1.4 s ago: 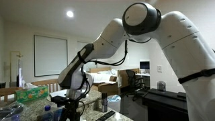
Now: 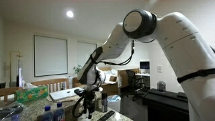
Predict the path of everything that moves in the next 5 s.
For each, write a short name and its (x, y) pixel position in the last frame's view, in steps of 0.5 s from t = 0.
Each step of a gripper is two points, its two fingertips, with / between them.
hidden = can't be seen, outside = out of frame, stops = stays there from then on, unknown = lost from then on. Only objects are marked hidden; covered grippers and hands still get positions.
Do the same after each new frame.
white cup: hidden hidden hidden (87, 120) (90, 118) (92, 116) stops
gripper: (90, 118)/(85, 114) outside/(85, 118) outside/(86, 117) outside/(90, 120) (95, 119)/(95, 118) (96, 119)/(94, 116) (89, 116)/(88, 110) (95, 120)/(94, 114) outside/(103, 115) (106, 120)/(106, 112) outside/(107, 114)

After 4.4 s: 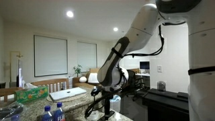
gripper: (106, 120)/(106, 112) (106, 120)/(106, 113) outside/(106, 119) outside outside outside outside outside outside outside outside

